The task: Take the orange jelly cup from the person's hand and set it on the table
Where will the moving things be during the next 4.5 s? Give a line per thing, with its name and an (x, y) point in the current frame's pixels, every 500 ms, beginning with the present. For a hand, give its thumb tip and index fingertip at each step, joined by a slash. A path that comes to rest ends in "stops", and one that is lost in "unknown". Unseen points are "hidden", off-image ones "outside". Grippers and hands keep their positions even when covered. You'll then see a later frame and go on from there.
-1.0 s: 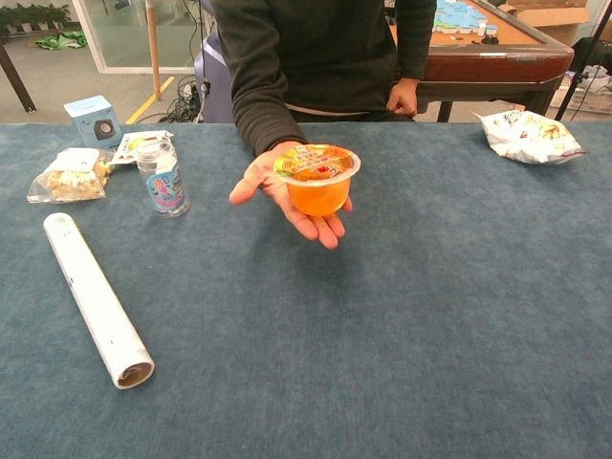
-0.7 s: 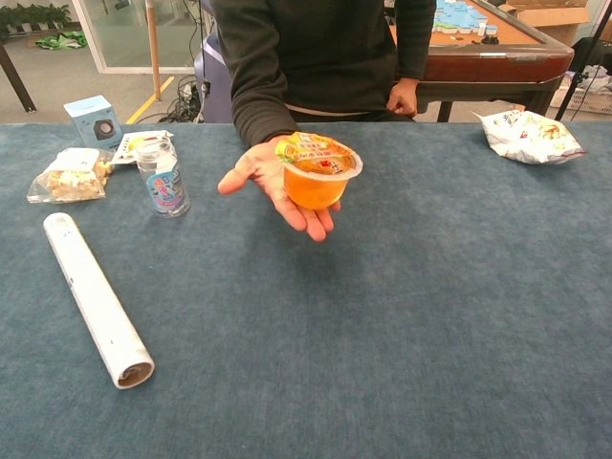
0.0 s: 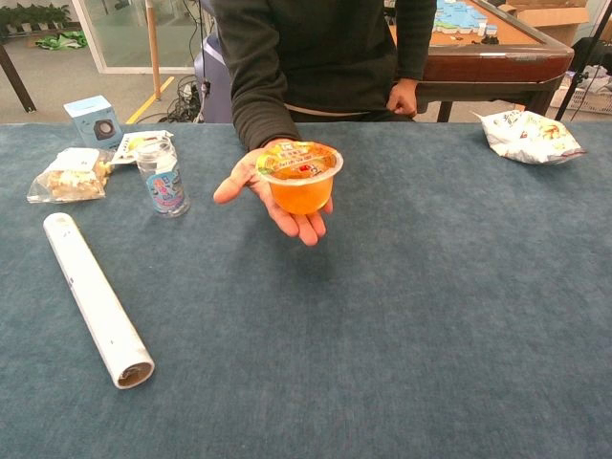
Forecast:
orange jelly cup: (300, 177) (302, 178) (304, 181) (303, 182) (301, 174) (378, 129) (439, 160) (439, 204) (440, 231) (439, 235)
white and black robot hand: outside (547, 186)/(471, 101) (382, 197)/(295, 102) (320, 218)/(244, 139) (290, 204)/(252, 168) (363, 155)/(334, 129) (424, 185)/(397, 161) (426, 230)/(391, 197) (457, 239)/(401, 171) (539, 196)/(483, 105)
human hand on the left: (216, 199)/(294, 234) (218, 199)/(295, 235) (220, 201)/(297, 237) (220, 202)/(297, 239) (218, 203)/(294, 231) (221, 203)/(297, 226) (225, 203)/(302, 227) stops

